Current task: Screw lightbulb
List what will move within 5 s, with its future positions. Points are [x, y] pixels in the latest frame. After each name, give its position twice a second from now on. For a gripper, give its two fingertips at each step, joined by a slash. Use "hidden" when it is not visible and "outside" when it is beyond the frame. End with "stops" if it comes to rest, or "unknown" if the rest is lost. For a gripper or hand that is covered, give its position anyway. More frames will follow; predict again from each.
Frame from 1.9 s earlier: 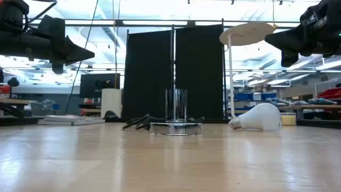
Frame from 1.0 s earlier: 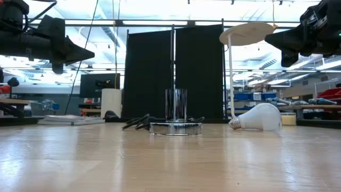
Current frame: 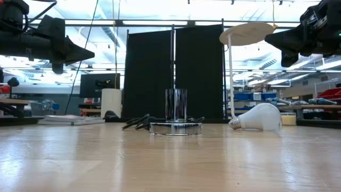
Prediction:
robot's left gripper: [95, 56]/[95, 56] [95, 56]/[95, 56] [95, 56]/[95, 56] [95, 56]/[95, 56] [95, 56]/[95, 56] [95, 56]/[95, 56] [95, 48]/[95, 48] [95, 49]/[95, 49] [102, 38]/[102, 36] [124, 55]/[124, 52] [141, 52]/[141, 47]
robot's right gripper: [265, 38]/[265, 39] [265, 38]/[265, 39] [265, 38]/[265, 39] [265, 38]/[265, 39] [265, 38]/[265, 39] [265, 38]/[265, 39] [265, 38]/[265, 39] [267, 29]/[266, 30] [262, 39]/[261, 40] [249, 51]/[245, 57] [256, 80]/[252, 85]

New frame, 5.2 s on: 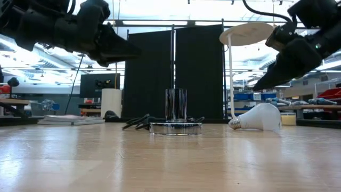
white light bulb: [257, 117] [257, 117] [257, 117] [257, 117] [256, 117] [254, 114] [251, 112] [233, 73] [223, 42] [221, 46] [218, 50]
chrome lamp base with black cord: [176, 115] [176, 115] [176, 115] [176, 115] [176, 115] [178, 115] [181, 115] [185, 113] [203, 106] [209, 102] [215, 99]
robot's left gripper: [143, 59]/[144, 56] [146, 83]/[148, 80] [159, 100]/[162, 98] [176, 115]/[185, 118] [181, 114]/[187, 117] [181, 114]/[187, 117] [187, 116]/[191, 118] [190, 112]/[196, 112] [206, 106]/[214, 108] [217, 102]/[225, 102] [220, 101]/[229, 100]
robot's right gripper: [255, 88]/[253, 90] [258, 103]/[256, 106] [255, 116]/[252, 115] [250, 124]/[248, 121] [247, 128]/[246, 124] [248, 127]/[246, 124] [242, 122]/[238, 121] [223, 76]/[218, 77] [214, 48]/[208, 54] [206, 48]/[201, 56] [210, 63]/[202, 68]

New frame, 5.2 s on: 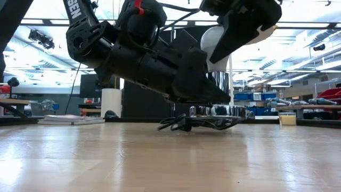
white light bulb: [217, 52] [218, 53] [217, 57] [221, 58] [228, 53] [230, 51] [228, 52] [227, 53] [229, 50] [230, 47] [225, 48]
chrome lamp base with black cord: [218, 98] [218, 98] [216, 103] [219, 104] [226, 99] [228, 96] [227, 97] [226, 98] [227, 94] [228, 91] [222, 90]
robot's left gripper: [220, 101]/[229, 100] [220, 102]/[228, 101] [221, 103]/[229, 101] [217, 111]/[226, 109] [228, 101]/[239, 98] [228, 99]/[238, 97] [226, 101]/[236, 99] [227, 100]/[237, 99] [229, 98]/[238, 97] [230, 91]/[240, 91] [221, 88]/[232, 89]
robot's right gripper: [212, 61]/[202, 66] [222, 54]/[208, 61] [235, 55]/[218, 61] [244, 56]/[225, 61] [246, 56]/[226, 61] [235, 63]/[216, 66] [237, 70]/[214, 71] [233, 67]/[213, 68] [233, 61]/[215, 65] [237, 62]/[219, 66] [222, 64]/[218, 66]

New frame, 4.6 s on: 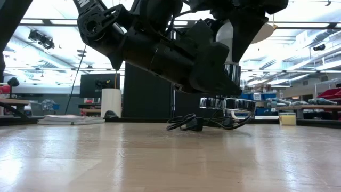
white light bulb: [231, 46] [224, 48] [220, 46] [221, 43] [223, 44] [225, 44] [227, 43] [227, 43] [227, 42] [231, 40] [239, 33]
chrome lamp base with black cord: [229, 91] [220, 90] [217, 86] [220, 83] [220, 84] [221, 86] [224, 86] [224, 86] [224, 85] [228, 85] [236, 83]
robot's left gripper: [230, 90]/[240, 90] [218, 88]/[230, 88] [217, 88]/[229, 88] [218, 85]/[231, 85] [219, 87]/[231, 87] [220, 88]/[232, 87] [222, 89]/[234, 88] [224, 88]/[235, 87] [224, 87]/[236, 86] [225, 87]/[237, 86] [240, 90]/[249, 87]
robot's right gripper: [234, 62]/[218, 66] [218, 64]/[217, 66] [214, 62]/[208, 65] [213, 47]/[204, 54] [217, 28]/[207, 38] [224, 2]/[215, 16] [256, 15]/[243, 28] [260, 45]/[246, 54] [276, 61]/[259, 68] [274, 52]/[257, 58] [281, 49]/[250, 52]

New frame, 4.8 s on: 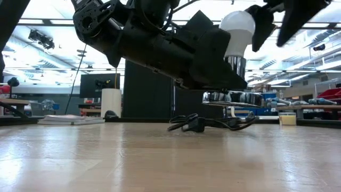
white light bulb: [237, 37] [242, 27] [247, 16] [249, 13] [247, 13] [245, 15] [238, 28] [228, 34] [224, 37] [227, 35] [235, 32]
chrome lamp base with black cord: [233, 85] [240, 79] [247, 74] [249, 72] [248, 72] [247, 71] [240, 75] [227, 75] [224, 76] [227, 75] [235, 76]
robot's left gripper: [234, 88]/[245, 86] [247, 89]/[253, 85] [253, 82]/[257, 76] [254, 77]/[257, 69] [253, 75]/[256, 68] [251, 75]/[256, 69] [242, 77]/[250, 74] [226, 76]/[238, 74] [223, 75]/[235, 72] [226, 76]/[237, 73] [236, 79]/[247, 75]
robot's right gripper: [282, 47]/[256, 52] [278, 41]/[241, 45] [276, 29]/[235, 35] [273, 36]/[232, 42] [264, 29]/[225, 39] [255, 27]/[225, 39] [240, 43]/[226, 50] [221, 51]/[220, 55] [216, 51]/[215, 55] [233, 46]/[220, 53] [248, 45]/[220, 50]

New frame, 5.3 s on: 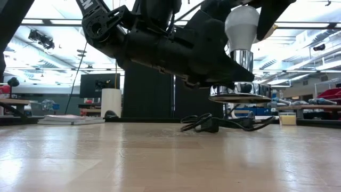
white light bulb: [242, 31] [242, 33] [236, 40] [227, 45] [226, 41] [229, 39] [229, 39] [229, 40] [230, 43] stops
chrome lamp base with black cord: [241, 79] [242, 82] [235, 86] [224, 86] [225, 83] [228, 82] [229, 82] [227, 83] [227, 85] stops
robot's left gripper: [244, 82]/[252, 78] [247, 85]/[254, 79] [234, 89]/[244, 87] [221, 87]/[233, 85] [224, 83]/[236, 81] [230, 85]/[241, 83] [227, 85]/[238, 83] [227, 85]/[238, 84] [227, 86]/[238, 85] [227, 87]/[239, 86] [229, 87]/[240, 86]
robot's right gripper: [260, 39]/[223, 46] [256, 33]/[222, 43] [240, 47]/[221, 53] [217, 53]/[217, 58] [228, 52]/[213, 58] [241, 53]/[212, 54] [217, 49]/[207, 53] [213, 40]/[203, 47] [220, 10]/[209, 22] [236, 6]/[224, 18] [267, 27]/[249, 36]

